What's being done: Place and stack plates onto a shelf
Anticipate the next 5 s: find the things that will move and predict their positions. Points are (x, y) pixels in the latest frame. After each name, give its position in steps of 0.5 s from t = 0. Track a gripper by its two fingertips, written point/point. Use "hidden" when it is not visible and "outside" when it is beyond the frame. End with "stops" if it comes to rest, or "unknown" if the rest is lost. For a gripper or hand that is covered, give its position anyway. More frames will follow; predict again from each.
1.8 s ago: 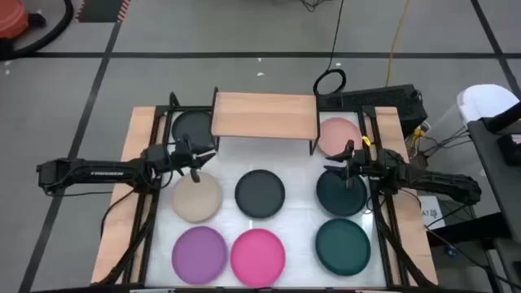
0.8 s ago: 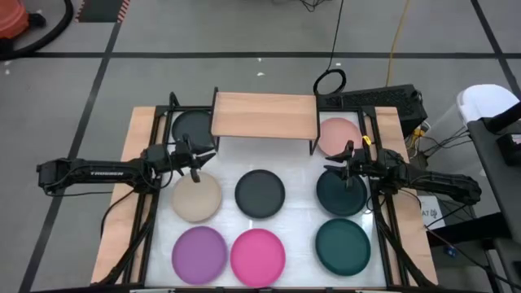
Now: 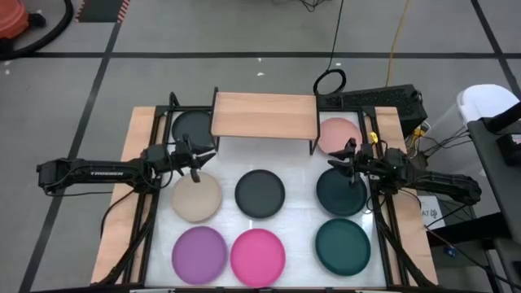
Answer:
robot's right gripper: (326, 162)/(326, 156) (330, 156)/(331, 148) (329, 150)/(331, 144) (332, 145)/(334, 138) (325, 149)/(327, 142) (313, 161)/(314, 153) (307, 168)/(307, 160) (305, 181)/(303, 173) (292, 215)/(289, 207) (287, 249)/(282, 242) (285, 255)/(280, 250)

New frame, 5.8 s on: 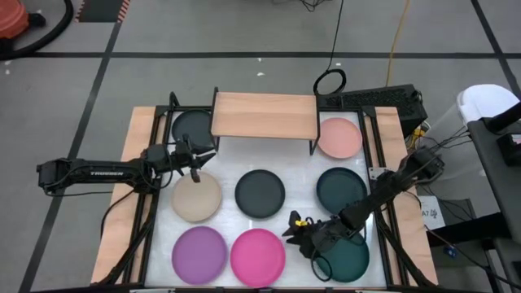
hot pink plate: (257, 257) (257, 257) (257, 257) (255, 239) (253, 202) (274, 113) (282, 110) (292, 111) stops
robot's right gripper: (286, 241)/(282, 236) (289, 255)/(283, 251) (284, 256)/(278, 252) (277, 250)/(276, 250) (274, 220)/(274, 220) (281, 140)/(281, 140) (286, 132)/(286, 132) (294, 134)/(294, 133) (285, 137)/(285, 133) (305, 149)/(305, 145) (317, 168)/(317, 163)

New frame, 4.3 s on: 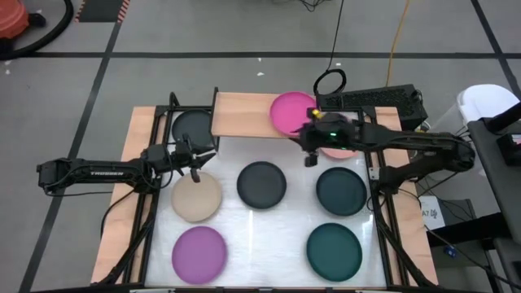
robot's left gripper: (215, 149)/(216, 154) (215, 149)/(216, 154) (214, 147)/(215, 152) (212, 143)/(213, 148) (216, 130)/(218, 136) (204, 142)/(207, 147) (193, 148)/(196, 152) (205, 166)/(208, 170) (203, 172)/(205, 176) (202, 174)/(203, 179) (210, 166)/(211, 171)
robot's right gripper: (291, 138)/(291, 133) (318, 164)/(318, 160) (316, 170)/(317, 166) stops

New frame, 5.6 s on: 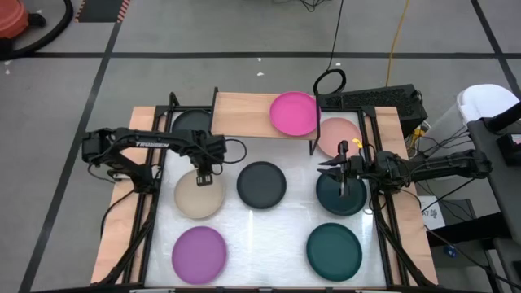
beige plate: (199, 194) (209, 197) (230, 182) (269, 136) (293, 104) (294, 102) (289, 108) (286, 113) stops
robot's left gripper: (208, 167)/(208, 172) (210, 173)/(210, 174) (215, 163)/(215, 163) (261, 98)/(261, 98) (277, 81)/(277, 81) (269, 93)/(269, 93) (267, 92)/(270, 94) (272, 85)/(275, 89) (270, 112)/(272, 119) (255, 148)/(257, 155) (252, 143)/(254, 149)
robot's right gripper: (317, 169)/(317, 165) (317, 169)/(317, 165) (318, 169)/(318, 164) (326, 162)/(327, 157) (328, 159)/(329, 154) (328, 158)/(328, 153) (328, 158)/(328, 154) (322, 162)/(322, 158) (318, 169)/(318, 165) (323, 163)/(324, 160) (324, 155)/(326, 152)

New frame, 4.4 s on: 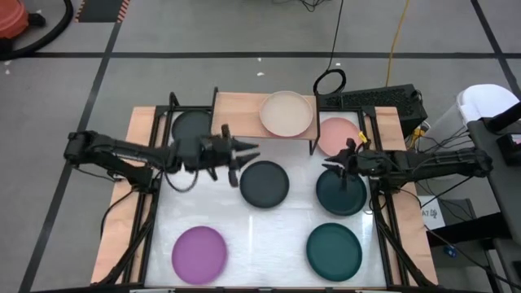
light pink plate: (339, 138) (339, 138) (339, 138) (339, 138) (340, 136) (344, 121) (321, 94) (286, 104) (287, 107) (287, 112) (287, 112)
robot's left gripper: (258, 146)/(260, 153) (252, 143)/(254, 149) (252, 143)/(254, 150) (252, 144)/(254, 151) (252, 143)/(254, 150) (252, 142)/(254, 149) (251, 140)/(254, 147) (250, 133)/(253, 139) stops
robot's right gripper: (322, 164)/(324, 160) (324, 157)/(326, 153) (319, 155)/(322, 151) (325, 155)/(331, 148) (329, 152)/(331, 151) (330, 137)/(330, 137) (316, 114)/(316, 114) (282, 124)/(282, 124) (282, 128)/(282, 128) (283, 131)/(284, 127) (307, 135)/(309, 130)

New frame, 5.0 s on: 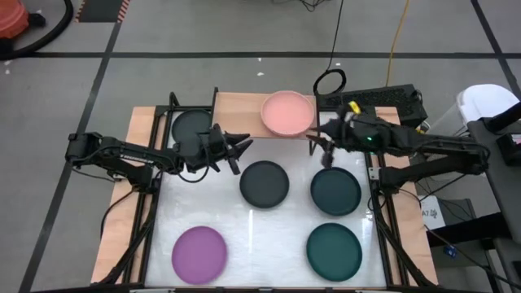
dark gray plate: (194, 129) (194, 129) (194, 129) (194, 129) (194, 129) (192, 125) (189, 126) (177, 122) (183, 85) (239, 90) (293, 104)
robot's left gripper: (251, 136)/(253, 141) (240, 140)/(244, 144) (204, 136)/(210, 138) (194, 147)/(199, 148) (193, 145)/(198, 148) (190, 146)/(194, 149) (192, 147)/(196, 151) (192, 143)/(192, 143) (198, 105)/(199, 105) (267, 103)/(267, 103) (285, 131)/(285, 131)
robot's right gripper: (307, 135)/(309, 130) (318, 153)/(319, 148) (319, 158)/(320, 153) (318, 160)/(319, 155) (318, 159)/(319, 154) (318, 159)/(319, 153) (318, 159)/(319, 154) (318, 159)/(319, 154) (318, 159)/(319, 154) (319, 156)/(320, 151) (325, 153)/(326, 147)

